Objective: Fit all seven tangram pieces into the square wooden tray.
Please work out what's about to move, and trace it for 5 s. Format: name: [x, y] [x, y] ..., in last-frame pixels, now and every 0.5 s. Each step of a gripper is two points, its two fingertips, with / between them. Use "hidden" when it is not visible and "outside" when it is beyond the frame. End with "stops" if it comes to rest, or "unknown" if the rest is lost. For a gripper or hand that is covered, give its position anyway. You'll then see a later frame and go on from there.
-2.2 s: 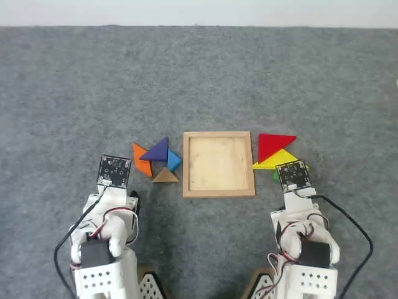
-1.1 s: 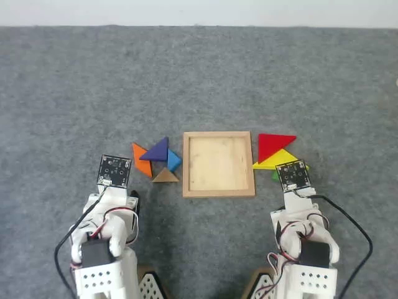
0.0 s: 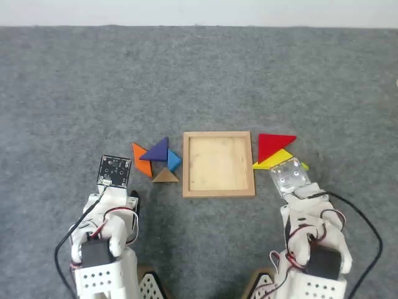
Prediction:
red large triangle: [271, 145] [271, 145] [271, 145] [273, 145] [285, 141] [295, 134] stops
right gripper: [294, 199]/[298, 197] [297, 125]/[302, 125] [269, 126]/[275, 126] [257, 147]/[274, 146] [271, 145]/[288, 145] [295, 139]/[309, 141] [292, 127]/[306, 128] [283, 131]/[303, 134] [279, 126]/[304, 130] stops

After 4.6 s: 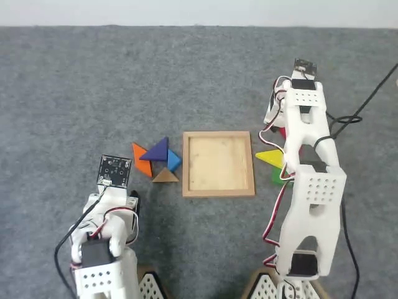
red large triangle: [297, 133] [297, 132] [297, 131] [298, 130] [299, 131] [302, 131] [292, 130] [261, 129] [231, 128] [214, 140] [217, 147]
right gripper: [277, 128]/[305, 133] [279, 125]/[305, 133] [280, 122]/[306, 133] [281, 121]/[307, 133] [283, 122]/[307, 134] [286, 124]/[308, 136] [277, 128]/[297, 134] [249, 133]/[265, 127] [221, 137]/[233, 120] [211, 153]/[217, 130] [214, 161]/[220, 137]

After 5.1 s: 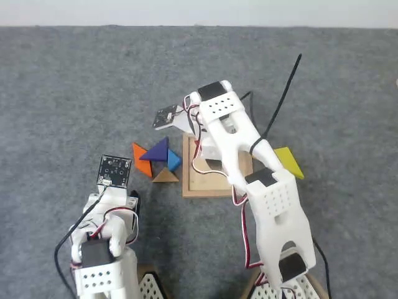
yellow large triangle: [281, 160] [281, 160] [281, 160] [281, 160] [281, 160] [281, 160] [280, 158] [273, 153] [252, 149] [227, 158] [205, 178]
right gripper: [215, 162]/[221, 137] [216, 155]/[225, 130] [234, 146]/[246, 124] [266, 157]/[283, 139] [272, 169]/[287, 148] [273, 173]/[286, 150] [274, 170]/[284, 149] [269, 165]/[279, 143] [253, 160]/[260, 138] [235, 164]/[232, 144] [216, 177]/[202, 159]

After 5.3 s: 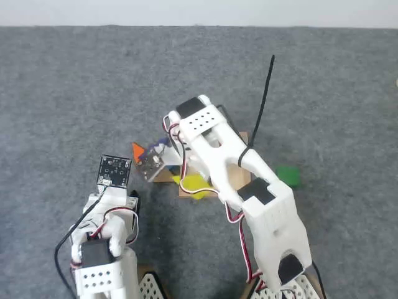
yellow large triangle: [199, 183] [200, 183] [200, 183] [200, 183] [200, 183] [200, 182] [196, 185] [192, 189] [200, 181] [201, 180] [197, 182]
right gripper: [208, 178]/[195, 161] [210, 156]/[203, 137] [220, 161]/[226, 147] [225, 188]/[228, 180] [220, 182]/[223, 176] [218, 179]/[221, 174] [206, 186]/[209, 181] [192, 196]/[194, 191] [200, 187]/[203, 182] [228, 171]/[231, 166] [219, 174]/[223, 170]

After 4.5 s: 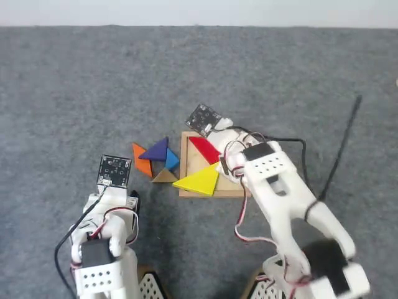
yellow large triangle: [201, 180] [197, 182] [193, 183] [188, 187] [187, 188] [186, 187] [185, 182] [185, 176] [185, 177] hidden hidden
right gripper: [228, 171]/[231, 166] [219, 174]/[223, 170] [211, 178]/[214, 174] [201, 176]/[204, 172] [198, 182]/[201, 178] [197, 188]/[200, 184] [197, 184]/[200, 180] [191, 174]/[195, 169] [176, 177]/[183, 168] [170, 186]/[181, 169] [177, 186]/[187, 170]

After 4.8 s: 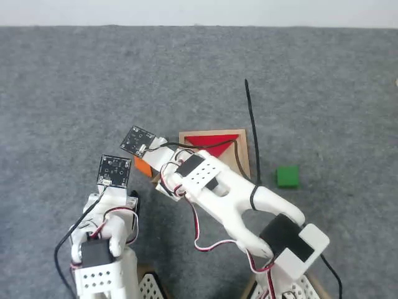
yellow large triangle: hidden hidden hidden [197, 178] [189, 176] [186, 176] [186, 176] [186, 176] [188, 177] [192, 179] [194, 183]
right gripper: [170, 186]/[181, 168] [188, 187]/[196, 173] [206, 187]/[212, 179] [208, 185]/[213, 179] [206, 173]/[211, 167] [188, 183]/[194, 174] [177, 197]/[187, 180] [179, 191]/[191, 168] [183, 189]/[192, 167] [191, 191]/[194, 169] [198, 193]/[195, 172]

